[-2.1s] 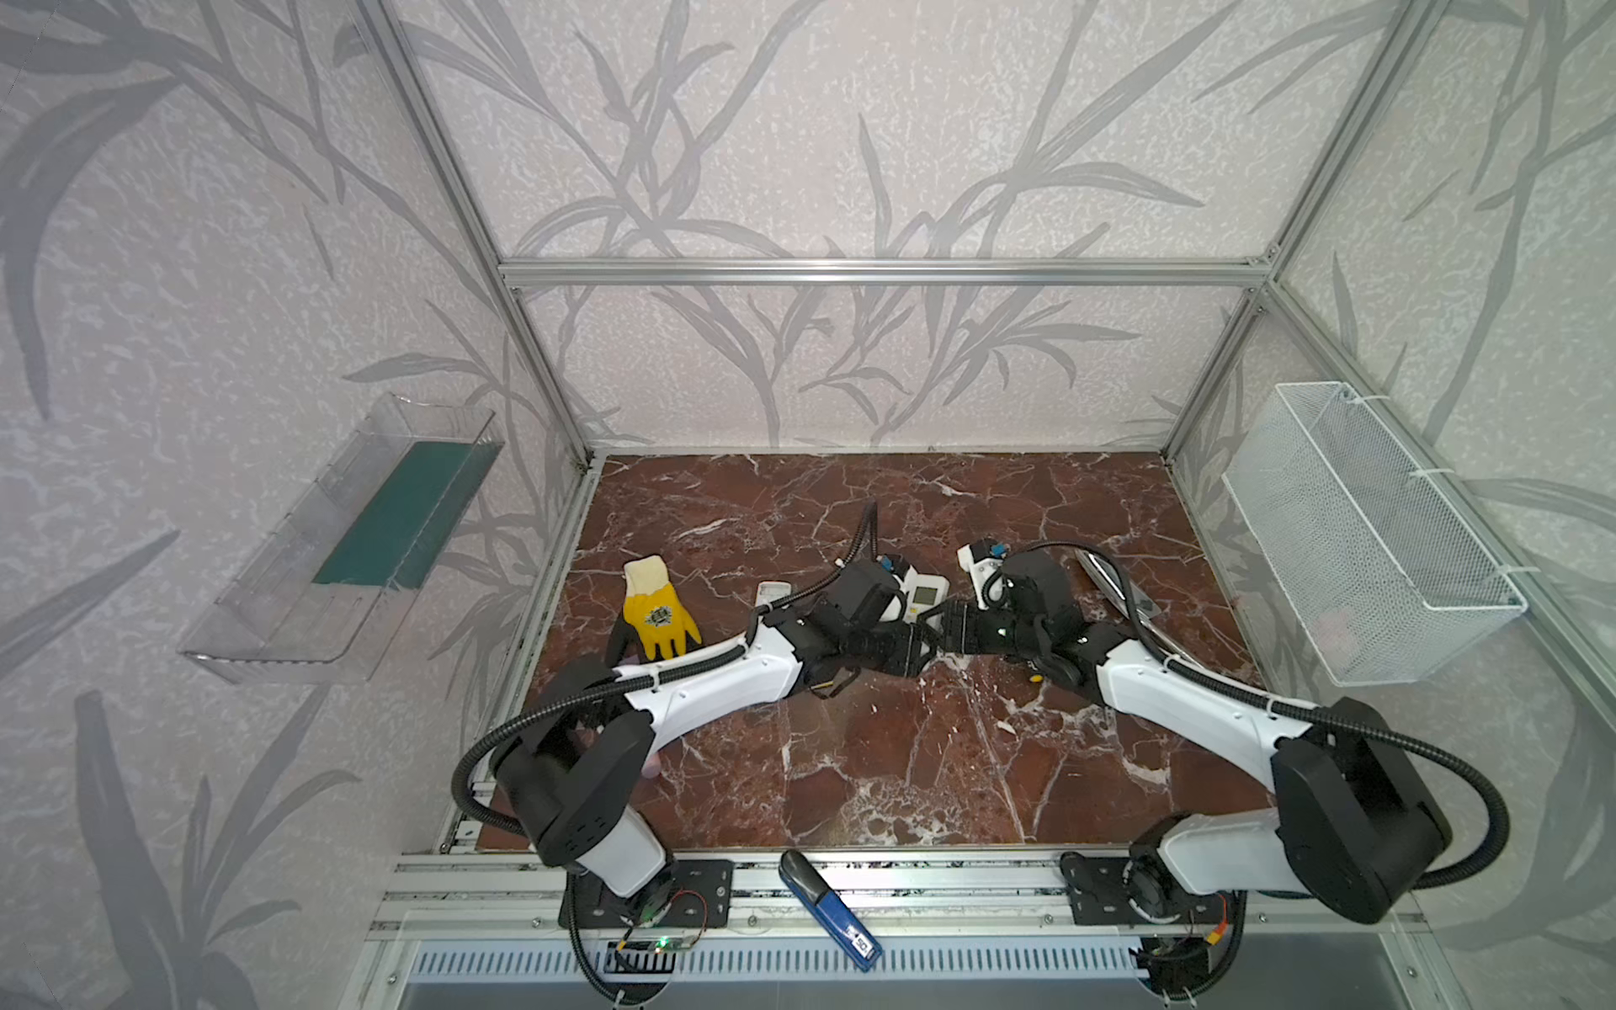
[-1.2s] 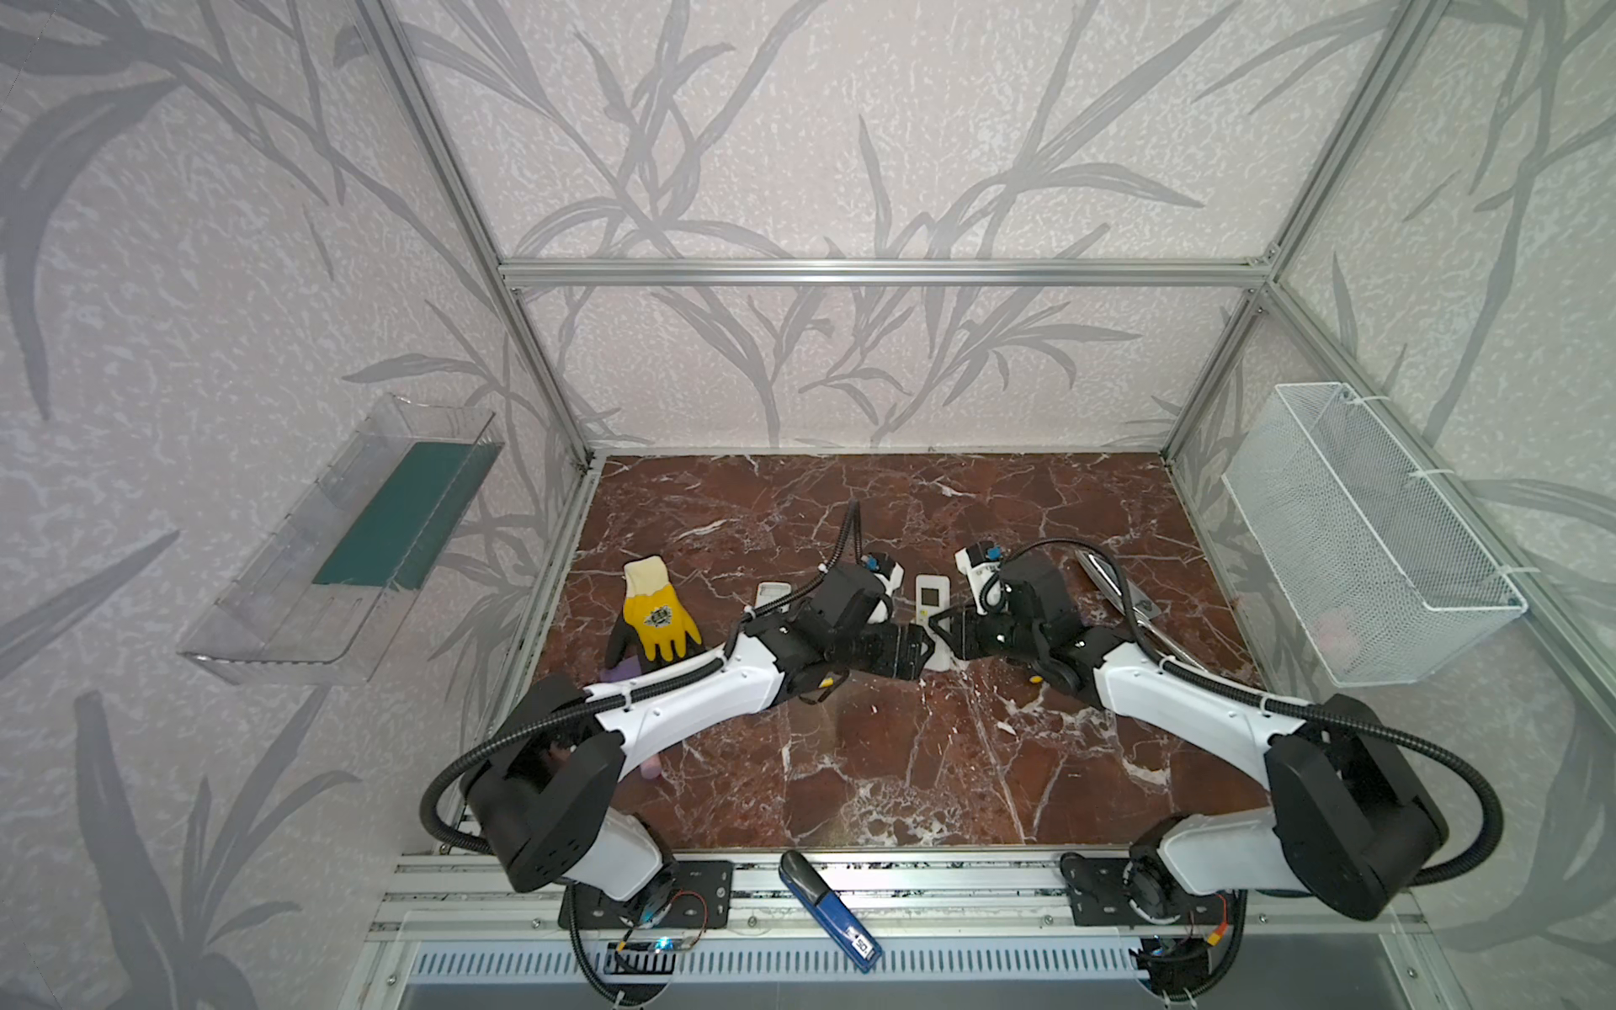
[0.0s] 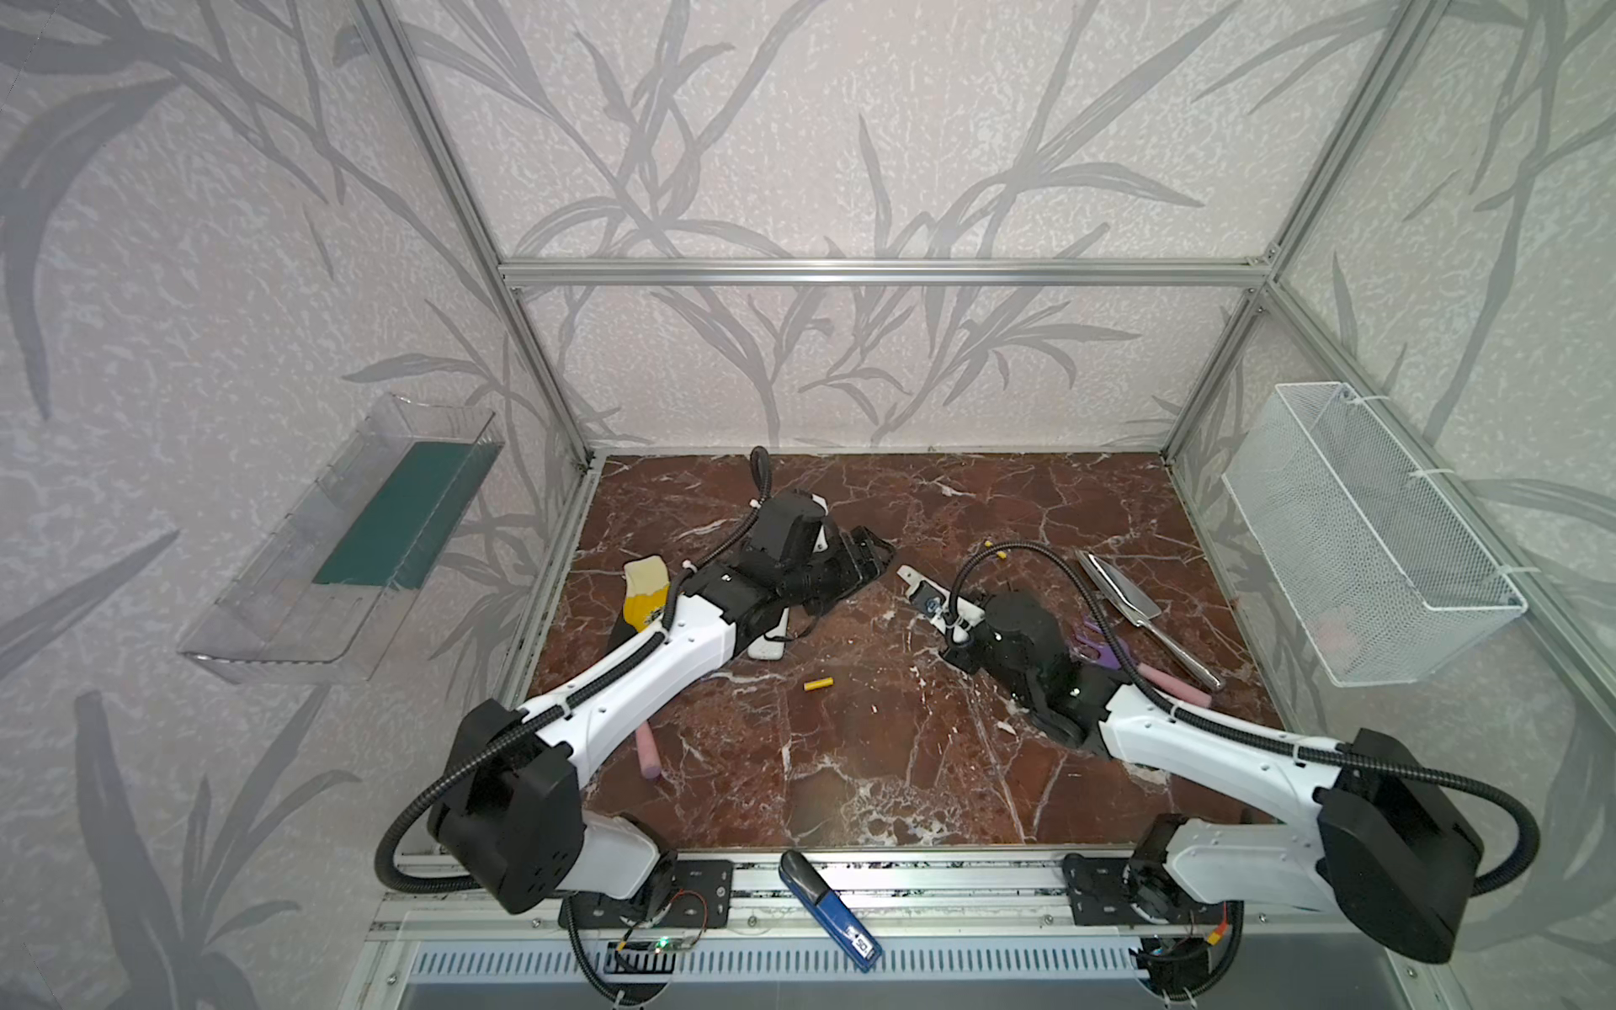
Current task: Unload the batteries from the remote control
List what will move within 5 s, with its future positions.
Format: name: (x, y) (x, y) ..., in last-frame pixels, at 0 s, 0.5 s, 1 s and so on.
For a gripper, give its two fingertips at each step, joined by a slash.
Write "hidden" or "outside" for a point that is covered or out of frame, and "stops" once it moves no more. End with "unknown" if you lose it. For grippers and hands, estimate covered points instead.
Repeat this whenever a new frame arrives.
white remote control: (932, 598) (927, 601) (922, 603) (919, 603) (919, 601) (899, 593) (882, 585) (884, 581) (886, 577) stops
robot's left gripper: (856, 580)/(895, 552) (892, 588)/(923, 561) (904, 588)/(921, 575) (912, 580)/(920, 573) (900, 580)/(906, 575) (881, 593)/(887, 589) (867, 583)/(873, 580) (873, 583)/(877, 580) (878, 576)/(882, 573) stops
robot's right gripper: (935, 601)/(943, 591) (927, 596)/(934, 585) (919, 594)/(926, 583) (919, 590)/(926, 580) (914, 613)/(943, 570) (950, 596)/(991, 569) (943, 601)/(976, 596) (925, 591)/(945, 590) (918, 584)/(932, 583) (925, 577)/(932, 577) (920, 571)/(930, 569)

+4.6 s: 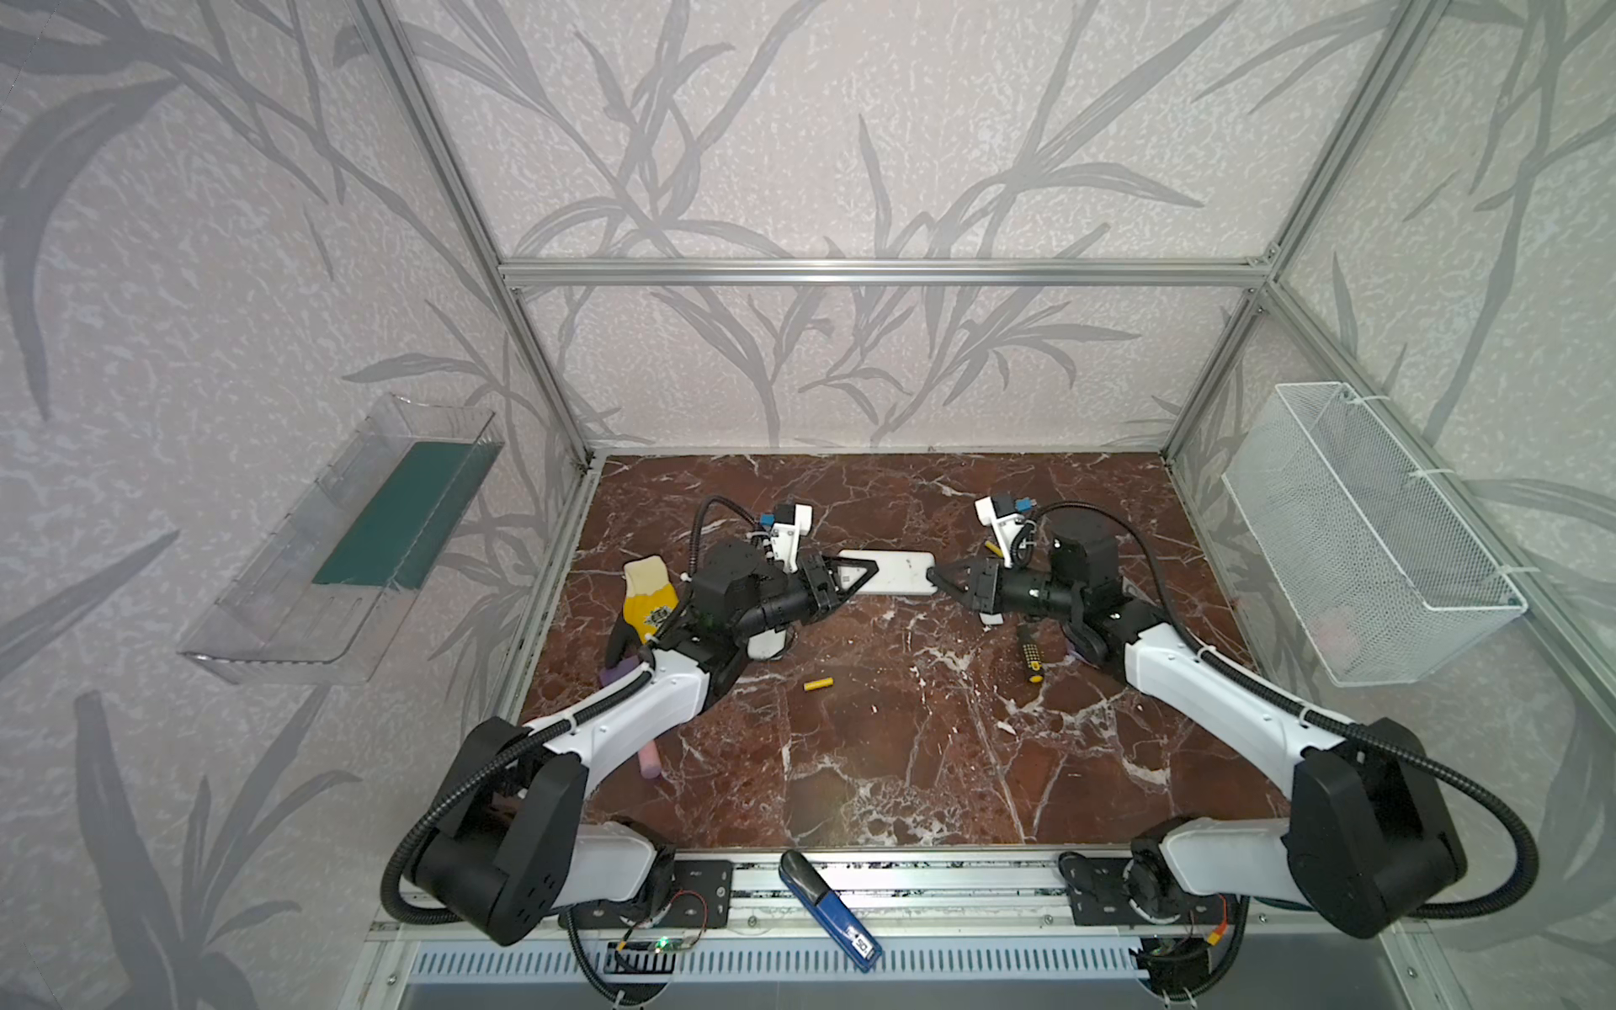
white remote control: (884, 571) (892, 564) (896, 557) (897, 564) (898, 568) (894, 569) (891, 576) (891, 582) (880, 602) (866, 622) (859, 632)
white battery cover: (924, 573) (931, 565) (937, 557) (937, 564) (935, 565) (929, 561) (924, 568) (925, 573) (934, 581) (938, 595) (933, 604)
robot's left gripper: (875, 572)/(878, 568) (880, 567)/(883, 564) (879, 558)/(881, 555) (882, 564)/(884, 560) (883, 567)/(885, 563) (879, 568)/(881, 564) (880, 574)/(882, 570) (879, 581)/(882, 577) (872, 600)/(876, 596) (855, 619)/(860, 616) (851, 627)/(857, 624)

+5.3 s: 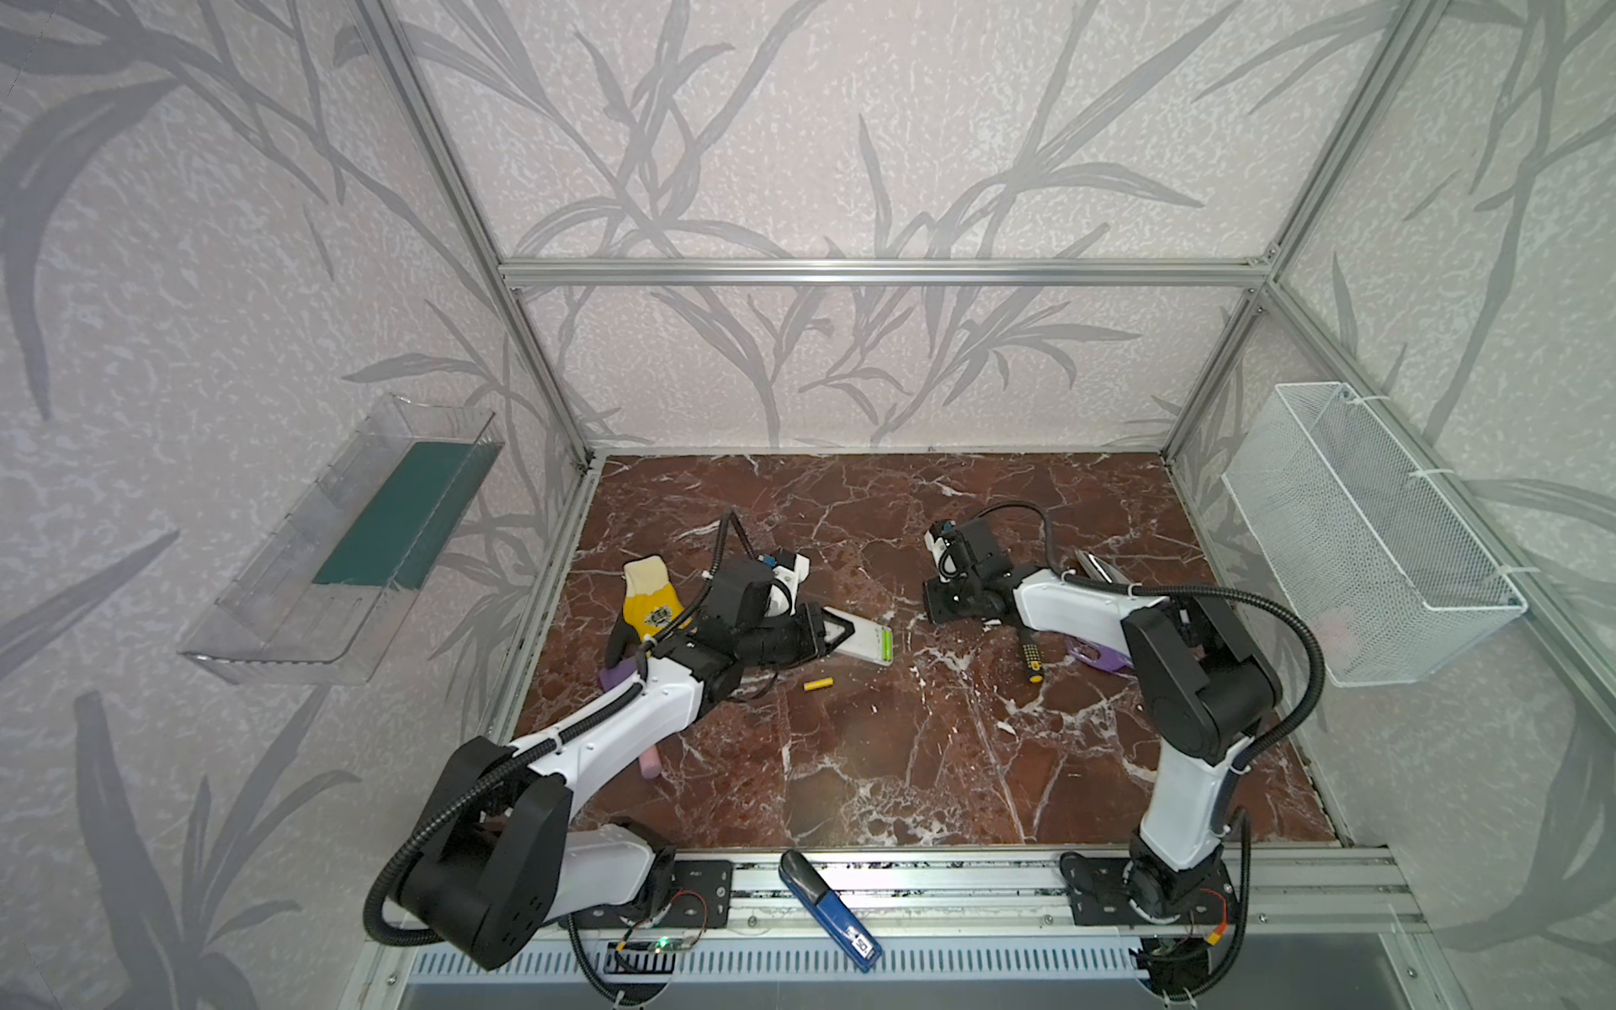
white remote control: (856, 636) (853, 641) (853, 643) (855, 642) (857, 641) (866, 644) (879, 655) (891, 670) stops
robot's left gripper: (847, 632)/(853, 629) (845, 637)/(851, 634) (844, 643)/(850, 641) (849, 639)/(855, 637) (851, 635)/(857, 633) (841, 637)/(862, 632) (771, 630)/(827, 619) (755, 630)/(813, 621) stops
robot's right gripper: (926, 599)/(931, 598) (918, 610)/(933, 603) (898, 637)/(915, 599) (857, 683)/(864, 631) (849, 669)/(856, 624) (853, 665)/(859, 628) (888, 676)/(891, 639) (906, 702)/(904, 667) (900, 698)/(896, 664) stops

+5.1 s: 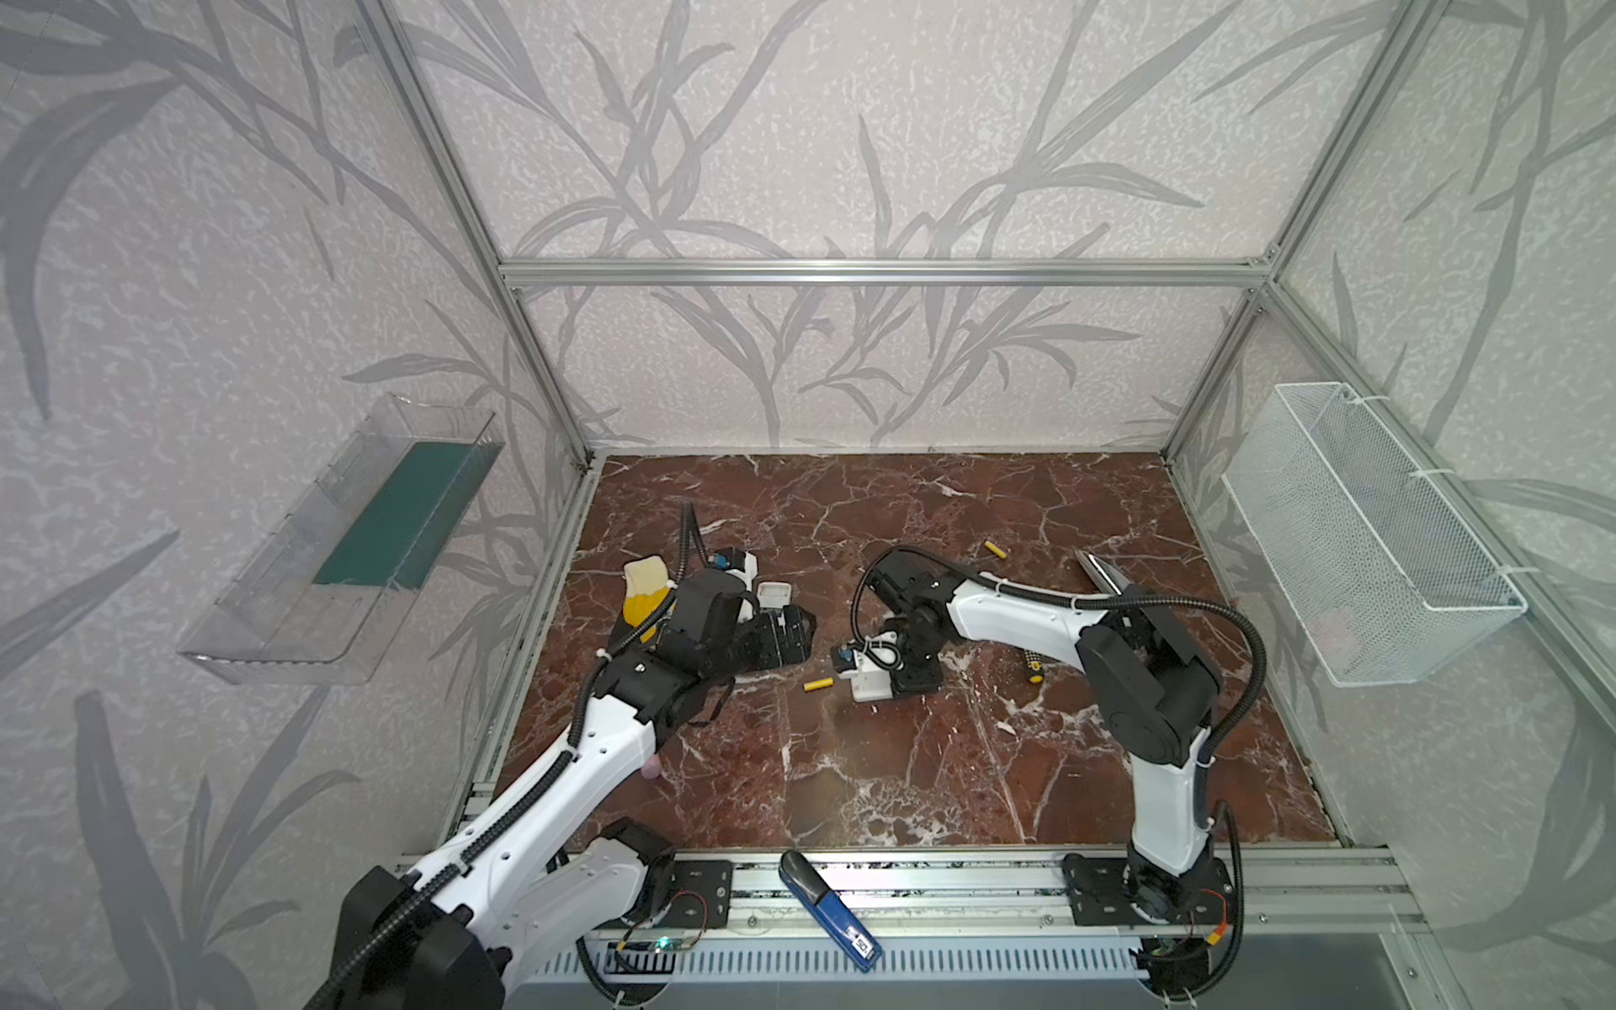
black and yellow screwdriver: (1028, 649) (1028, 649) (1028, 649) (1028, 649) (1028, 649) (1023, 644) (947, 642) (914, 644) (909, 642) (913, 637) (909, 624)
robot's left gripper: (755, 630)/(813, 621) (760, 633)/(818, 626) (775, 629)/(831, 623) (786, 629)/(839, 622) (789, 628)/(842, 620) (796, 627)/(847, 617) (840, 619)/(881, 607) (867, 606)/(898, 594) (885, 592)/(889, 589) (887, 578)/(887, 578) (872, 572)/(873, 571)
robot's right gripper: (900, 697)/(892, 659) (908, 698)/(906, 652) (979, 607)/(1017, 591) (1019, 646)/(1057, 647) (1022, 660)/(1045, 661) (1016, 658)/(1032, 658) (952, 670)/(966, 661) (924, 677)/(937, 664) (920, 673)/(932, 660) (921, 666)/(934, 652) (927, 637)/(956, 604)

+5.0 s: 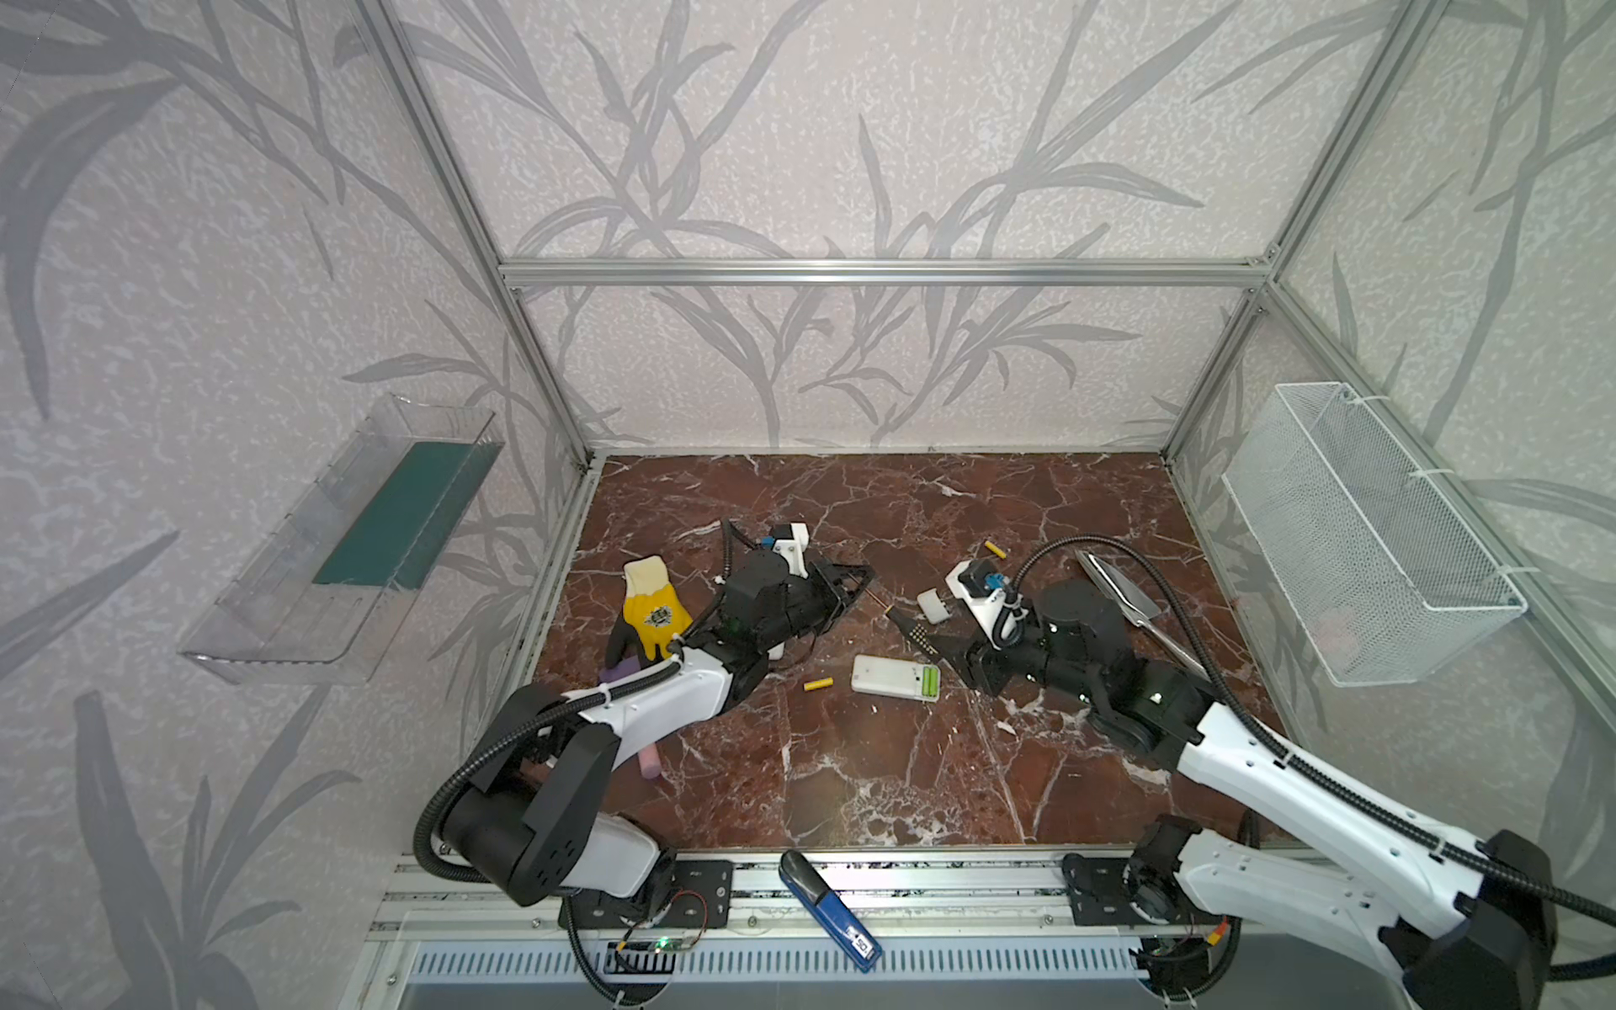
black and yellow screwdriver: (909, 624) (906, 616) (906, 614) (906, 614) (906, 614) (915, 614) (962, 634) (995, 641) (1002, 651) stops
robot's left gripper: (872, 572)/(873, 571) (867, 565)/(867, 564) (868, 561)/(868, 560) (869, 560)/(869, 559) (868, 563)/(868, 562) (866, 577)/(872, 557) (859, 578)/(898, 550) (813, 575)/(871, 585) (839, 614)/(867, 672) (862, 646)/(867, 706) (870, 655)/(872, 706)
robot's right gripper: (927, 637)/(956, 604) (926, 637)/(948, 606) (916, 636)/(935, 611) (913, 634)/(929, 613) (916, 630)/(927, 614) (924, 633)/(935, 620) (974, 654)/(988, 642) (1000, 660)/(1015, 649) (1013, 675)/(1029, 665) stops

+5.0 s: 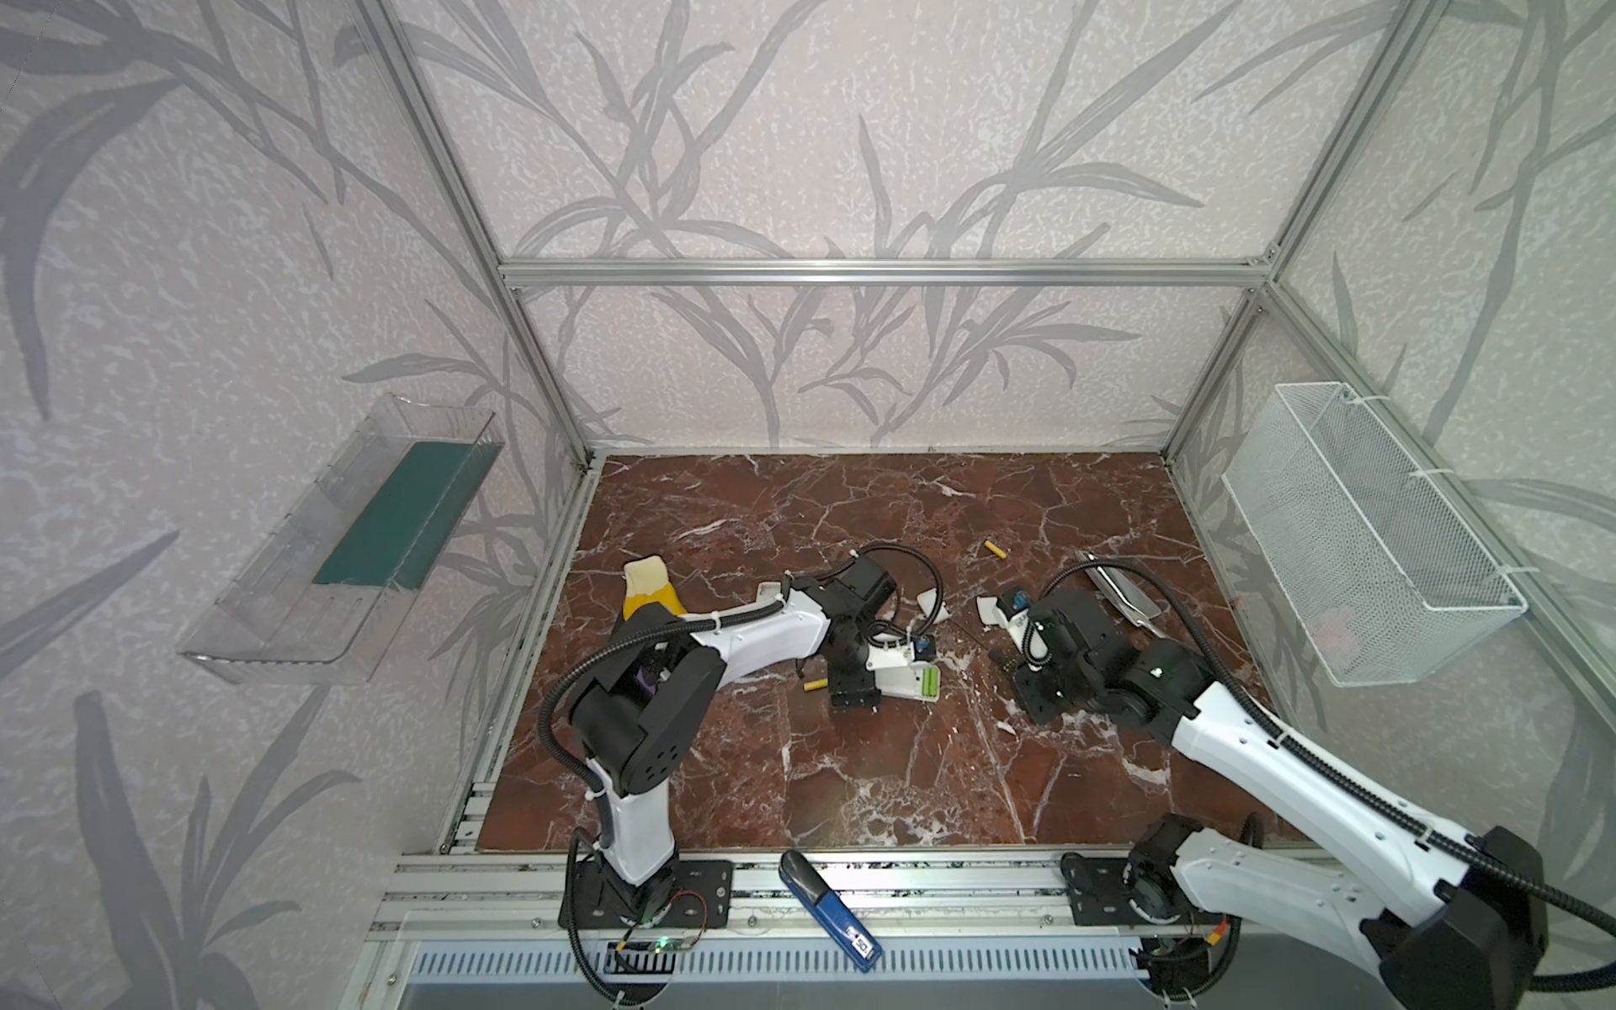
black and yellow screwdriver: (1002, 664) (1005, 664) (1002, 659) (981, 670) (957, 674) stops
robot's left gripper: (870, 655)/(872, 706) (868, 660)/(874, 695) (863, 661)/(872, 689) (843, 650)/(854, 677) stops
robot's right gripper: (1010, 681)/(1027, 672) (1013, 679)/(1029, 669) (1013, 678)/(1030, 668) (997, 689)/(1012, 678) (969, 701)/(983, 688) stops

